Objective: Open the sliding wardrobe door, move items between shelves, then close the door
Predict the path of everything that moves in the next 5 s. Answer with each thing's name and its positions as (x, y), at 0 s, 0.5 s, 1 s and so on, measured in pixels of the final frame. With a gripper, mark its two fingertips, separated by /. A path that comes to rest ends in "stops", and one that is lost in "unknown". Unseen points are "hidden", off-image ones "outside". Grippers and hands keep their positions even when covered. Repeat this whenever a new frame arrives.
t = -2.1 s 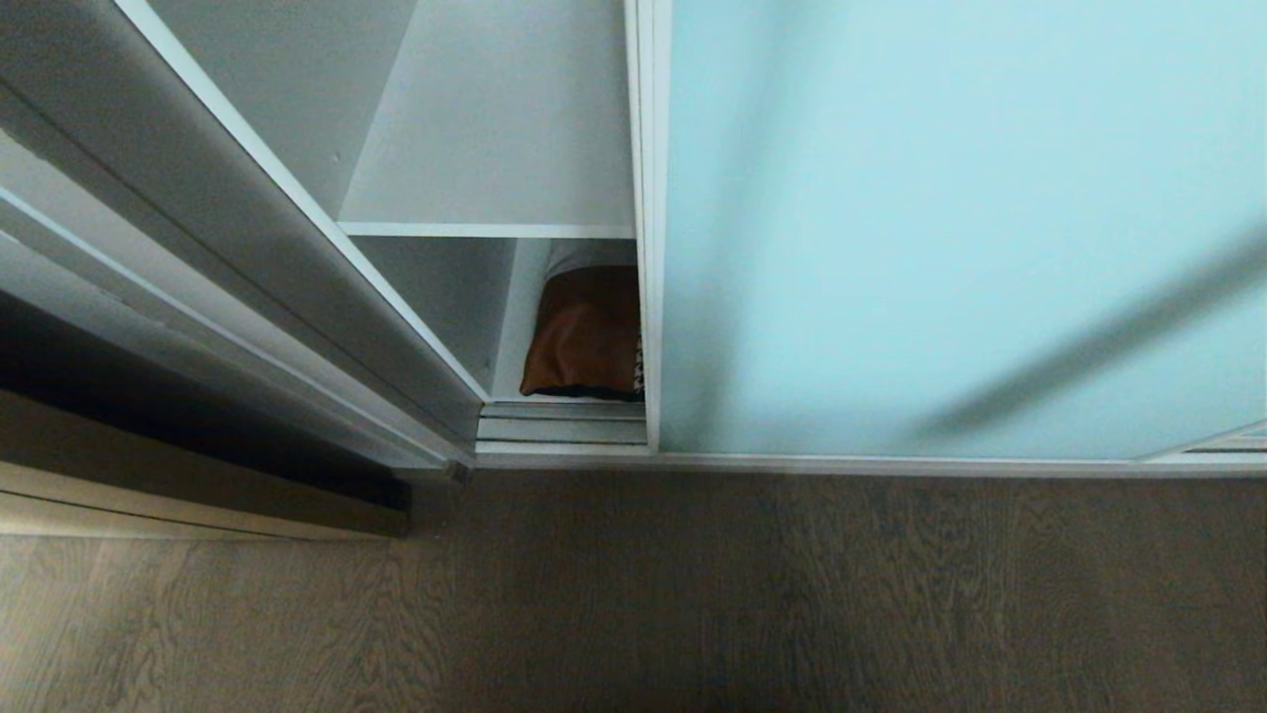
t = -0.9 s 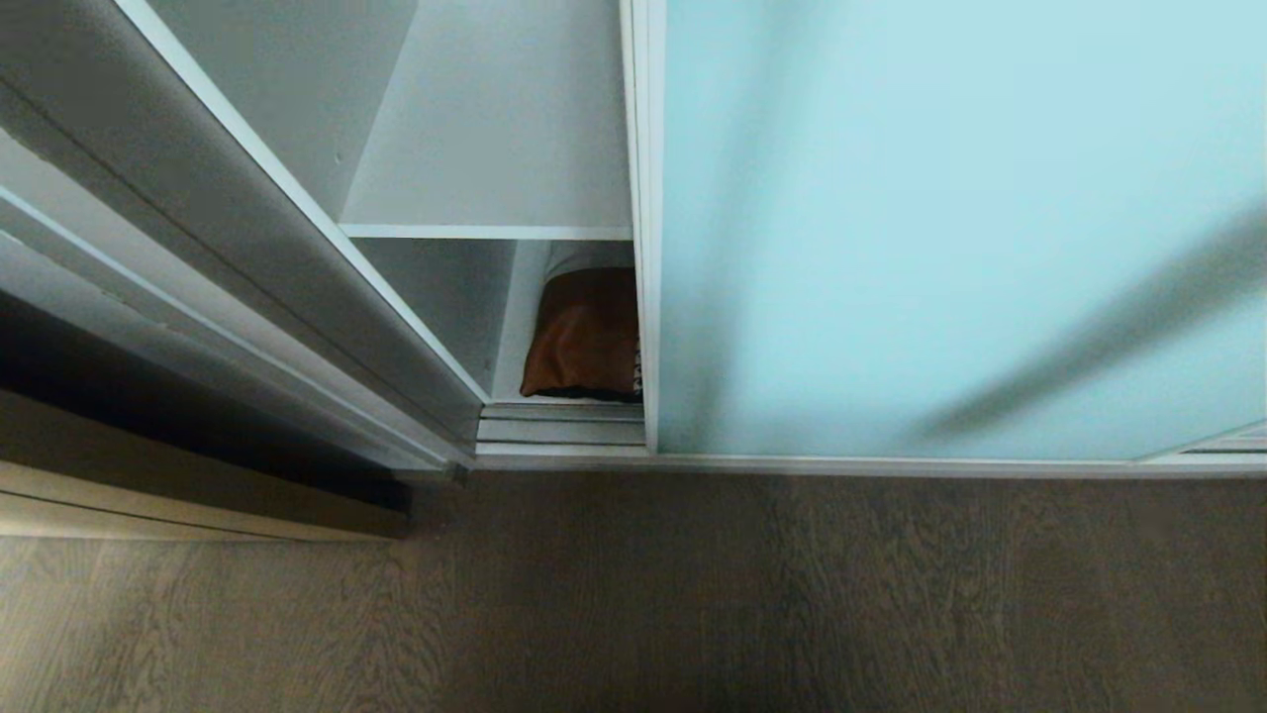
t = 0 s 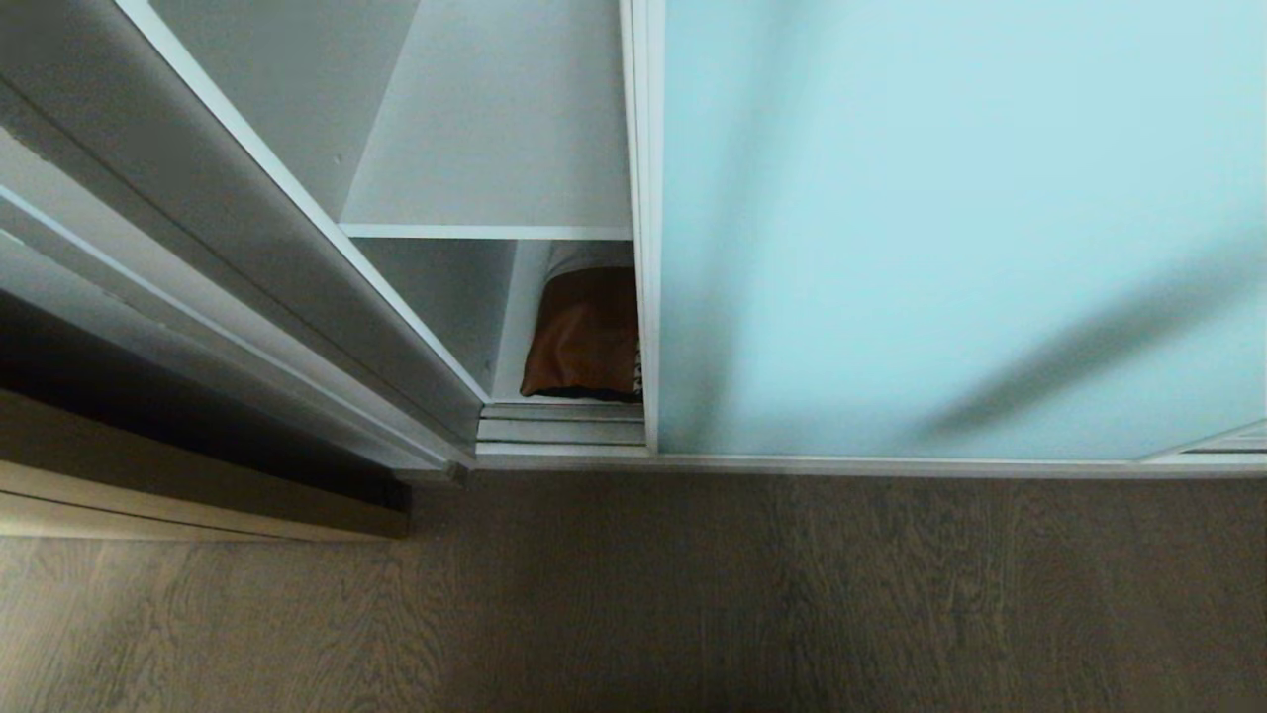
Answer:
robot's left gripper: outside outside outside outside outside outside outside outside outside outside (12, 382)/(11, 384)

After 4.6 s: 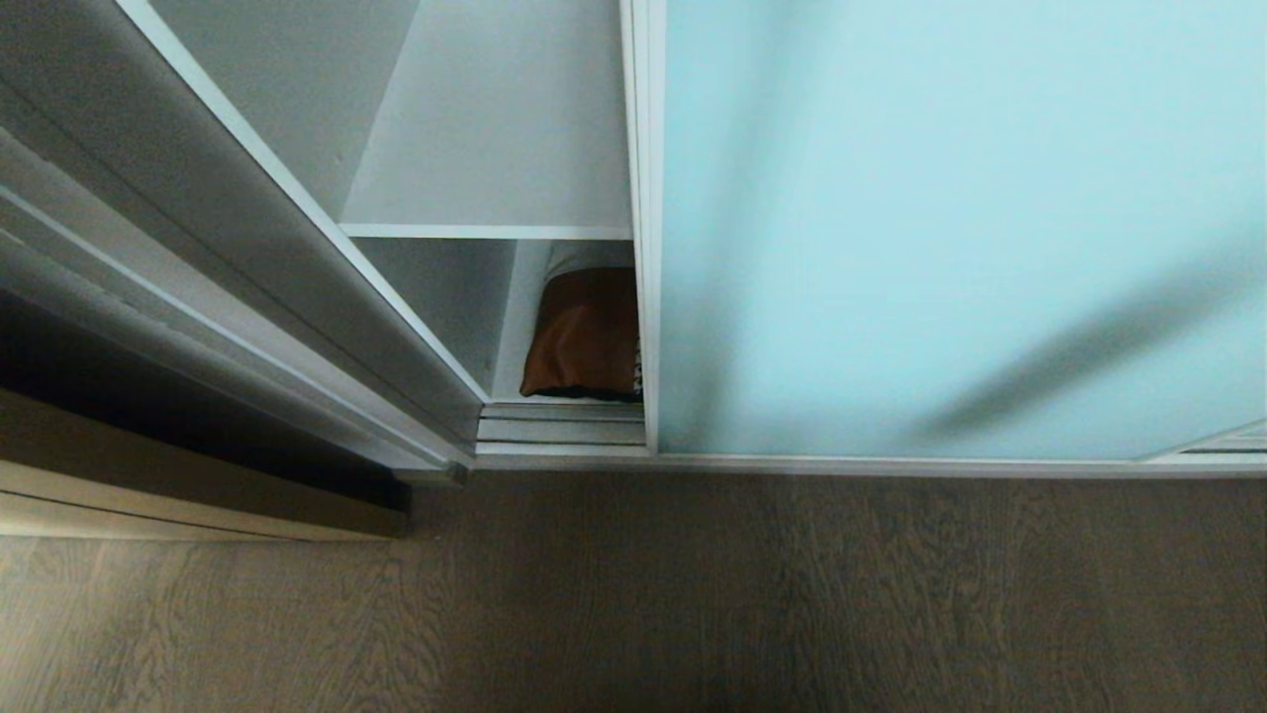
frosted glass sliding wardrobe door: (948, 228) (948, 228) (948, 228) (948, 228) (949, 228) (954, 228) (940, 226) (901, 220) (862, 215) (825, 209) (806, 206)
robot's left gripper: outside (11, 387)/(9, 389) (306, 429)/(305, 432) (542, 293)/(543, 294) (648, 235)/(650, 236) (692, 210)/(694, 210) (673, 181)/(675, 181) (578, 140)/(580, 140) (466, 135)/(469, 135) (308, 157)/(310, 157) (164, 143)/(166, 143)

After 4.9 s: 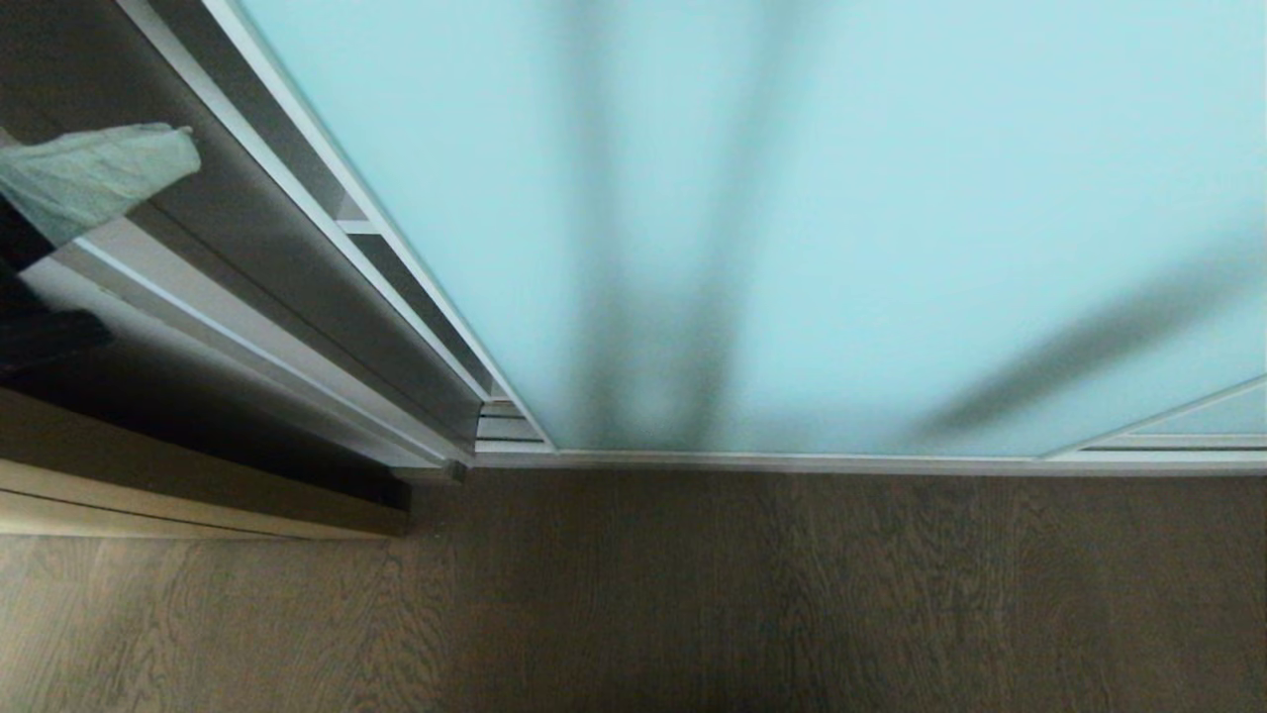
frosted glass sliding wardrobe door: (806, 206) (805, 206) (804, 206) (797, 204) (748, 198) (701, 192) (702, 192) (713, 194) stops
robot's left gripper: (180, 150)/(182, 150) (191, 156)/(193, 156) (346, 158)/(348, 158) (305, 160)/(307, 160) (213, 132)/(215, 131) (169, 131)/(171, 131) (174, 142)/(176, 141) (159, 128)/(161, 128) (6, 196)/(8, 196) outside outside

